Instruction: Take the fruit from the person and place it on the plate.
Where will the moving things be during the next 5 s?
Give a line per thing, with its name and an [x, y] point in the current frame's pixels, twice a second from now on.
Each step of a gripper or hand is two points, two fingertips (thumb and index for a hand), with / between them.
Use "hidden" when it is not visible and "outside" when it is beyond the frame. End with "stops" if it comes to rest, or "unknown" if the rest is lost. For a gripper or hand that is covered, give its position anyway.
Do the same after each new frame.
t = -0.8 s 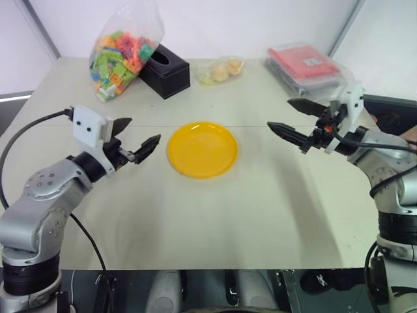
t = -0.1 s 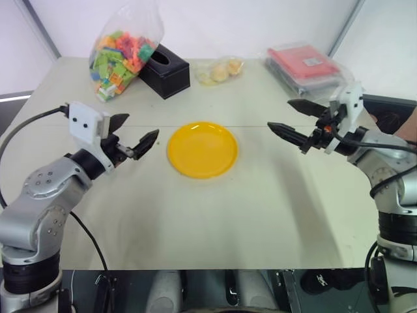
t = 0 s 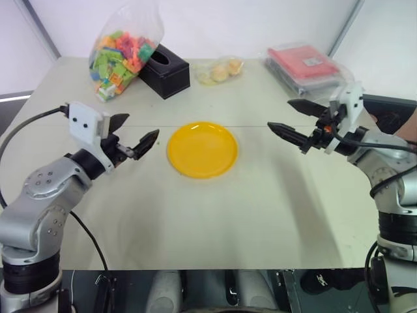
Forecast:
yellow pear: hidden hidden [272, 51] [203, 31] [199, 30] [197, 34] [195, 32] [193, 31] [193, 32] [194, 68] [191, 129]
left gripper: [130, 114]/[160, 129] [132, 114]/[162, 130] [133, 114]/[163, 130] [134, 110]/[164, 125] [152, 67]/[180, 69] [169, 38]/[196, 34] [177, 39]/[204, 35] [182, 39]/[209, 34] [184, 38]/[206, 32] [185, 71]/[205, 73] [185, 129]/[199, 137]
right gripper: [287, 102]/[267, 123] [289, 102]/[268, 123] [287, 104]/[267, 126] [281, 102]/[262, 123] [275, 96]/[255, 118] [271, 96]/[251, 119] [271, 96]/[251, 119] [272, 96]/[251, 119] [273, 96]/[252, 118] [274, 96]/[252, 118] [268, 116]/[249, 140]
person's hand: outside outside [268, 46]/[255, 46] [194, 22]/[184, 30] [190, 22]/[179, 23] [186, 26]/[177, 25] [185, 25]/[175, 23] [184, 22]/[174, 22] [182, 18]/[173, 22] [328, 105]/[314, 98] [377, 137]/[350, 123]

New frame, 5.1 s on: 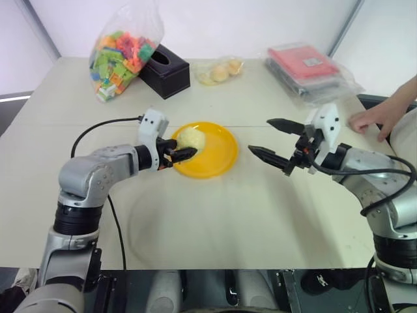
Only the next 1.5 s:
yellow pear: [190, 142] [196, 150] [198, 155] [197, 154]
left gripper: [185, 141]/[197, 150] [185, 130]/[202, 141] [163, 123]/[186, 138] [129, 121]/[157, 142]
right gripper: [267, 121]/[248, 146] [268, 120]/[248, 145] [270, 126]/[252, 152] [271, 136]/[255, 163]

